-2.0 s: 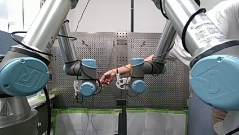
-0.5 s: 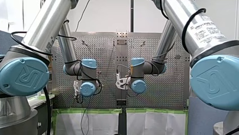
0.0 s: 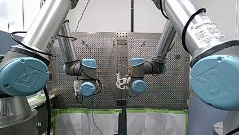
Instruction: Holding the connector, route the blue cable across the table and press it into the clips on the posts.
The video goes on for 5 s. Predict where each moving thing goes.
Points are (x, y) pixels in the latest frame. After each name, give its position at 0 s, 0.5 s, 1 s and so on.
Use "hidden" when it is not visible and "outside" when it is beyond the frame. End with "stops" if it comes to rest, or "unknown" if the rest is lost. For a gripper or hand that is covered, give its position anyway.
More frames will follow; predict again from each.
thin blue cable with connector: (91, 113) (89, 113) (86, 113) (89, 113) (87, 113) (88, 113) (90, 113) (89, 113) (88, 113) (88, 114) (91, 115)
robot's left gripper: (97, 82) (97, 82) (97, 82) (97, 82) (97, 82) (97, 82) (97, 82) (97, 82) (97, 82) (100, 85) (99, 89)

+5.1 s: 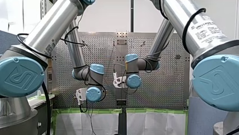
thin blue cable with connector: (91, 115) (87, 110) (86, 105) (85, 100) (85, 95) (85, 90) (85, 85) (84, 82) stops
robot's left gripper: (99, 89) (95, 84) (92, 76) (82, 64) (80, 55) (77, 42) (79, 43) (75, 41) (76, 43) (76, 45) (75, 43)
robot's right gripper: (126, 82) (123, 74) (118, 60) (113, 59) (110, 54) (108, 51) (105, 46) (103, 41) (102, 39) (102, 43) (103, 44)

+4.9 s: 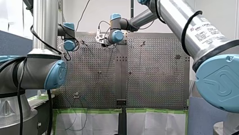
robot's left gripper: (75, 42) (76, 46) (75, 48) (73, 49) (76, 47) (77, 43) (83, 42) (87, 40) (89, 41) stops

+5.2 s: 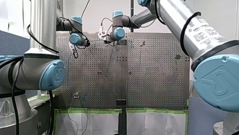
robot's left gripper: (88, 42) (88, 49) (89, 56) (89, 65) (90, 73) (92, 73) (93, 73) (93, 71) (91, 71) (90, 75) (91, 74)
robot's right gripper: (105, 41) (105, 45) (106, 53) (108, 63) (110, 68) (112, 73) (114, 72) (117, 71) stops

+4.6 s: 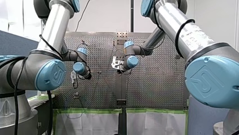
thin blue cable with connector: (85, 79) (86, 79) (86, 79) (86, 79) (86, 80) (86, 80) (86, 80) (86, 80) (86, 79) (87, 77) (88, 74)
robot's left gripper: (90, 76) (91, 74) (96, 69) (104, 70) (107, 72) (108, 71) (108, 71) (108, 71) (107, 72) (106, 65) (108, 55)
robot's right gripper: (118, 71) (119, 71) (121, 71) (122, 71) (122, 71) (122, 71) (123, 71) (123, 71) (123, 68) (124, 60) (126, 51)

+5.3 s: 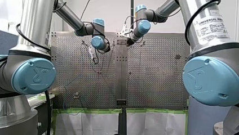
thin blue cable with connector: (89, 72) (89, 69) (90, 70) (90, 69) (91, 69) stops
robot's left gripper: (108, 48) (108, 37) (108, 44) (108, 44) (106, 44) (105, 46) (105, 44) (106, 43) (108, 37) (114, 35) (121, 37)
robot's right gripper: (128, 43) (127, 39) (127, 45) (129, 44) (132, 44) (132, 42) (132, 42) (132, 42) (132, 42) (135, 42) (135, 42)

